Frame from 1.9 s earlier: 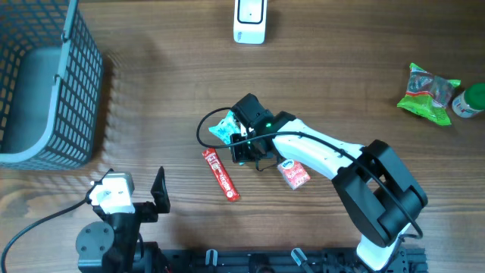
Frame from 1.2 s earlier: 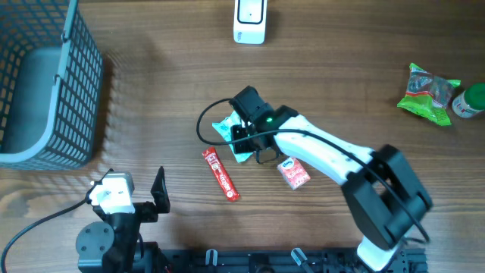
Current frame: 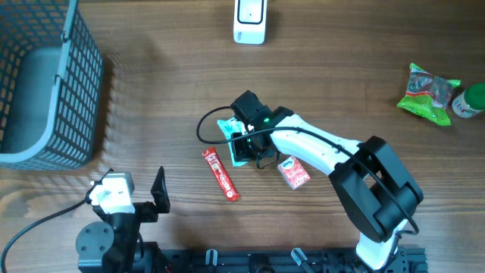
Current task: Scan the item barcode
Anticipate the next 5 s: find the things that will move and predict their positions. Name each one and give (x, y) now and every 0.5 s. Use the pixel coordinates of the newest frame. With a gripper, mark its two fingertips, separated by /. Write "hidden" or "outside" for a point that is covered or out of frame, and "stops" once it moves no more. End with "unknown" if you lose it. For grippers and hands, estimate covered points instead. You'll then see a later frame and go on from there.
teal wipes packet: (236, 141) (239, 140) (253, 133) (258, 130) (258, 130) (258, 130) (262, 134) (269, 135) (277, 136) (270, 141) (262, 148)
robot's left gripper: (116, 170)/(160, 169) (120, 177)/(163, 176) (124, 188)/(166, 187) stops
robot's right gripper: (239, 156)/(240, 156) (233, 140)/(233, 140) (252, 133)/(252, 133) (245, 133)/(245, 133) (251, 124)/(251, 124) (248, 138)/(248, 138) (247, 136)/(254, 141) (257, 116)/(279, 118) (274, 118)/(300, 117) (268, 129)/(287, 131) (269, 148)/(269, 148)

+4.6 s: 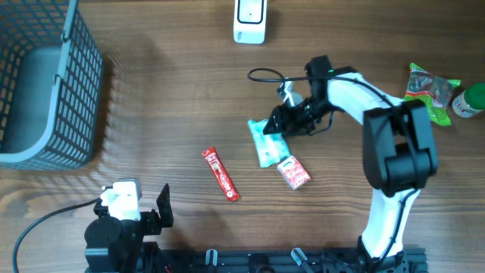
teal wipes packet: (268, 142) (261, 149) (248, 124) (258, 80) (268, 36) (274, 2) (268, 4) (261, 6) (265, 10) (363, 14) (400, 47)
robot's right gripper: (265, 135)/(278, 136) (268, 149)/(269, 149) (256, 117)/(256, 117) (269, 47)/(270, 47) outside outside (265, 6)/(266, 5) (260, 4)/(261, 4) (266, 11)/(267, 10) outside (406, 53)/(408, 53)

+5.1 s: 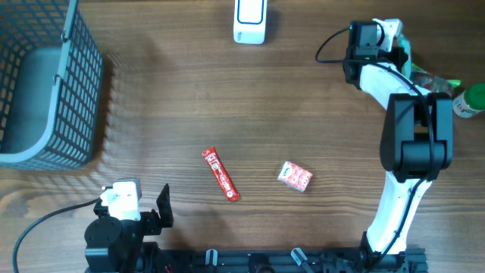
teal wipes packet: (403, 55) (392, 60) stops
small pink tissue pack: (295, 176) (295, 176) (295, 176) (295, 176) (289, 182) (264, 206) (264, 206) (264, 206) (259, 195) (252, 179) (245, 163)
robot's right gripper: (405, 58)/(406, 58) (366, 39)/(404, 41) (295, 115)/(336, 117) (307, 161)/(307, 161) (304, 169)/(304, 169) (278, 198)/(279, 198) (305, 196)/(305, 196) (290, 224)/(291, 224) (255, 234)/(256, 234) (227, 155)/(232, 155) (230, 146)/(262, 134)

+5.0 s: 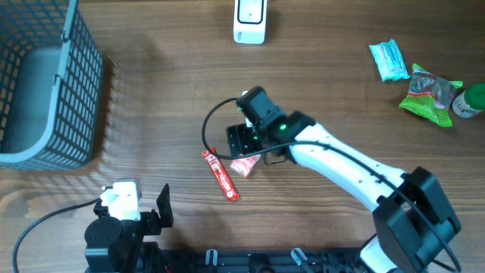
small pink tissue pack: (246, 163) (245, 162) (245, 159) (247, 155) (247, 153) (240, 144) (232, 130) (235, 79) (243, 26) (248, 8) (248, 6)
robot's right gripper: (229, 143)/(259, 134) (232, 173)/(249, 145) (233, 168)/(253, 144) (234, 158)/(256, 135) (247, 151)/(254, 143) (249, 149)/(250, 148) (232, 135)/(235, 136) (230, 79)/(232, 80) outside outside (261, 9)/(263, 9)

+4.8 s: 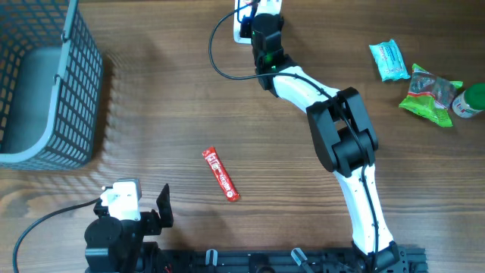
small pink tissue pack: (248, 6) hidden hidden hidden hidden (426, 105) stops
red coffee stick sachet: (221, 174) (221, 174) (221, 174) (221, 174) (221, 174) (221, 174) (221, 174) (221, 174) (218, 175) (214, 177) (232, 156)
green snack bag: (430, 96) (430, 96) (436, 96) (442, 96) (455, 103) (469, 109) stops
robot's right gripper: (256, 3)/(259, 3) outside (423, 69)/(426, 70) (442, 91)/(444, 93) (453, 88)/(465, 101) (397, 41)/(428, 63) (243, 135)/(275, 134) (217, 184)/(248, 171) (218, 178)/(247, 163) (202, 186)/(228, 167) (216, 176)/(216, 176)

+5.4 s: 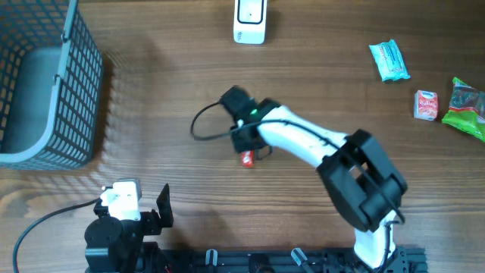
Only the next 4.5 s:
red coffee stick sachet: (246, 140) (239, 146) (239, 146) (238, 146) (222, 155) (207, 155) (209, 138) (211, 134) (216, 124) (217, 118)
robot's right gripper: (248, 143)/(249, 143) (235, 145)/(267, 136) (214, 148)/(248, 141) (221, 145)/(249, 144) (229, 146)/(230, 146) (200, 152)/(200, 152) (207, 134)/(207, 134) (207, 134)/(207, 134) (218, 123)/(218, 123) (218, 121)/(219, 121)

